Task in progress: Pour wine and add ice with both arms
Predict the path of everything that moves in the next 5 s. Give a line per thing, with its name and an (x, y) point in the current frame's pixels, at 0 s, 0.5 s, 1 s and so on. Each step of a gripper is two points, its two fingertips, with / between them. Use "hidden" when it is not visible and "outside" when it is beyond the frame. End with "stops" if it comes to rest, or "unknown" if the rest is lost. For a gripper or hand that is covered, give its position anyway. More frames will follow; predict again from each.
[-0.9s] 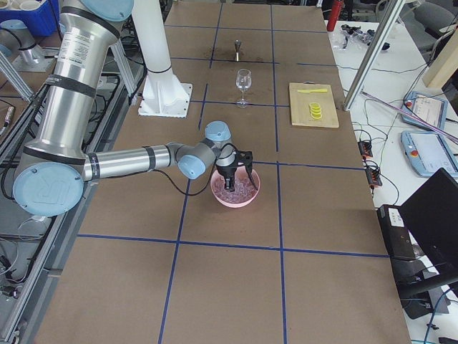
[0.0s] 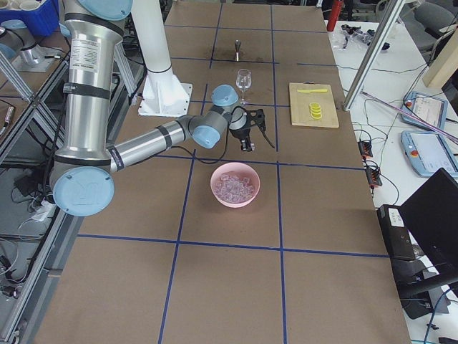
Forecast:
clear ice cube: (248, 149) (247, 118) (245, 86) (244, 73) (243, 73) (243, 78) (243, 85) stops
robot's right gripper: (250, 146)/(250, 151) (260, 108)/(260, 112) (249, 76)/(249, 80) (246, 70)/(245, 73) (244, 71)/(243, 74) (243, 65)/(241, 75) (254, 68)/(252, 80) (274, 101)/(277, 115) (268, 166)/(276, 185) (239, 219)/(241, 243) (233, 238)/(235, 264)

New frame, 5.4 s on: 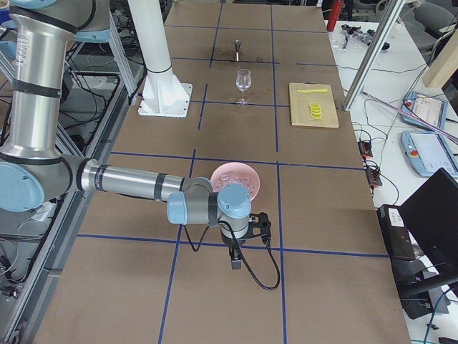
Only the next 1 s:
robot's right gripper: (233, 238)/(236, 263) (240, 222)/(241, 247) (239, 220)/(239, 245)

